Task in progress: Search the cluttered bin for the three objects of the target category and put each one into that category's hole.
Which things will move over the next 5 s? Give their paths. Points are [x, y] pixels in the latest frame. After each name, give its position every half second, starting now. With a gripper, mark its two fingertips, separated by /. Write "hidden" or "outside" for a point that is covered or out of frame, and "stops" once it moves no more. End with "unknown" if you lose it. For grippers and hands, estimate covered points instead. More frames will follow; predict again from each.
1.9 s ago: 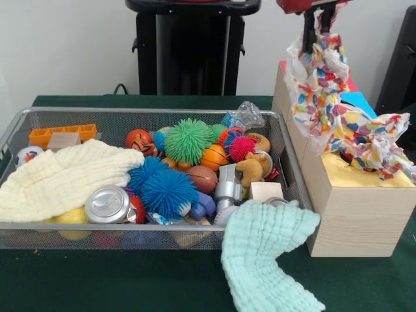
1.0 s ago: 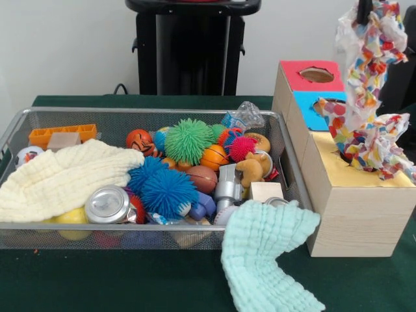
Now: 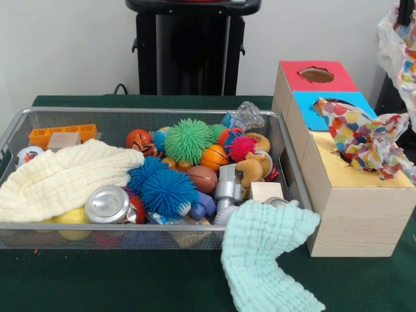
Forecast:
crumpled polka-dot paper: [407, 60] [403, 72] [391, 90] [382, 117] [376, 123] [369, 124] [361, 124] [356, 145] [358, 162] [360, 161] [363, 156]
crumpled polka-dot paper: [367, 140] [367, 140] [367, 140] [367, 140] [367, 141] [367, 144] [367, 149] [368, 156] [367, 158] [368, 161] [371, 165]
gripper: [408, 23]/[408, 23] [404, 33]/[404, 33] [387, 52]/[387, 52] [375, 81]/[375, 81] [379, 102]/[379, 102] [374, 109]/[374, 109] [362, 120]/[362, 120] [357, 146]/[357, 146] [360, 157]/[360, 157] [358, 160]/[358, 160] [358, 164]/[358, 164]

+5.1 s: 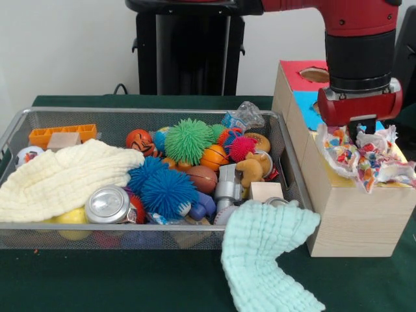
crumpled polka-dot paper: [364, 155] [363, 148] [369, 151] [371, 151] [372, 151] [372, 150] [370, 148] [368, 145] [368, 136] stops
crumpled polka-dot paper: [371, 166] [376, 168] [376, 169] [376, 169] [376, 169] [376, 169] [376, 168] [376, 164] [376, 156] stops
gripper: [358, 165]/[358, 165] [358, 181]/[358, 181] [359, 199]/[359, 199] [363, 200]/[352, 201] [367, 199]/[349, 200] [367, 199]/[349, 200] [367, 190]/[348, 191] [368, 157]/[347, 158] [367, 150]/[346, 151] stops

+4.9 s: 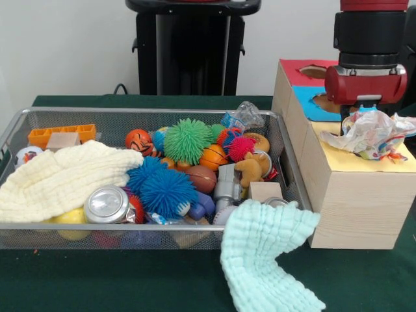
crumpled polka-dot paper: [369, 135] [369, 135] [369, 146] stops
crumpled polka-dot paper: [377, 154] [377, 154] [376, 166] stops
gripper: [369, 148]/[348, 149] [368, 148]/[347, 149] [375, 118]/[350, 119] [387, 84]/[360, 86] [359, 92]/[332, 93] [290, 108]/[264, 107] [244, 112]/[218, 109] [180, 120]/[154, 116] [130, 129]/[105, 126] [121, 143]/[98, 141] [124, 171]/[102, 170]

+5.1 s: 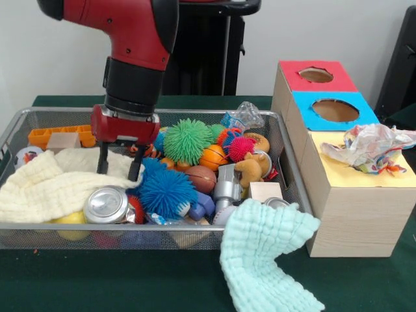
cream cloth: [65, 183] [58, 186] [58, 186] [77, 179] [133, 160] [165, 152] [174, 149] stops
gripper: [126, 186]/[103, 185] [110, 204]/[97, 204] [101, 201]/[101, 201] [130, 169]/[130, 169] [175, 147]/[175, 147] [223, 139]/[209, 141] [232, 133]/[210, 135] [199, 125]/[174, 125] [162, 122]/[135, 120] [137, 132]/[112, 130] [127, 138]/[104, 138]

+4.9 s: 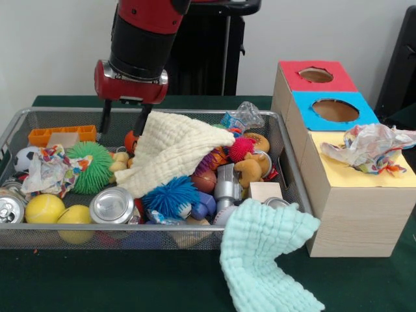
crumpled polka-dot paper: [53, 171] [53, 171] [53, 171] [52, 173] [51, 175] [50, 175] [50, 175] [52, 176] [54, 177] [97, 164] [119, 127]
gripper: [130, 137]/[106, 136] [118, 139]/[94, 139] [78, 139]/[54, 137] [42, 149]/[16, 146] [46, 172]/[20, 170] [40, 173]/[13, 170] [44, 177]/[18, 175] [54, 179]/[36, 178] [50, 181]/[50, 181] [99, 166]/[99, 166] [123, 124]/[123, 124]

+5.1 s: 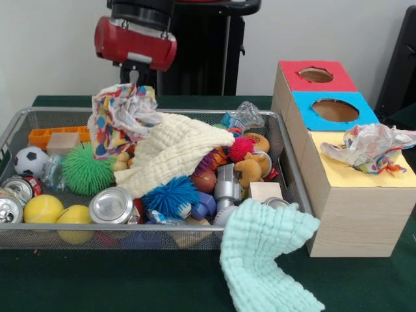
crumpled polka-dot paper: [122, 119] [155, 90] [265, 77] [339, 73] [359, 72] [358, 89] [375, 106] [399, 127] [401, 133] [392, 133] [374, 136]
gripper: [125, 118]/[125, 118] [160, 89]/[160, 89] [260, 77]/[260, 77] [341, 69]/[341, 69] [354, 68]/[354, 68] [353, 83]/[353, 83] [368, 98]/[368, 98] [403, 114]/[403, 114] [404, 126]/[404, 126] [393, 125]/[393, 125] [369, 130]/[369, 130]

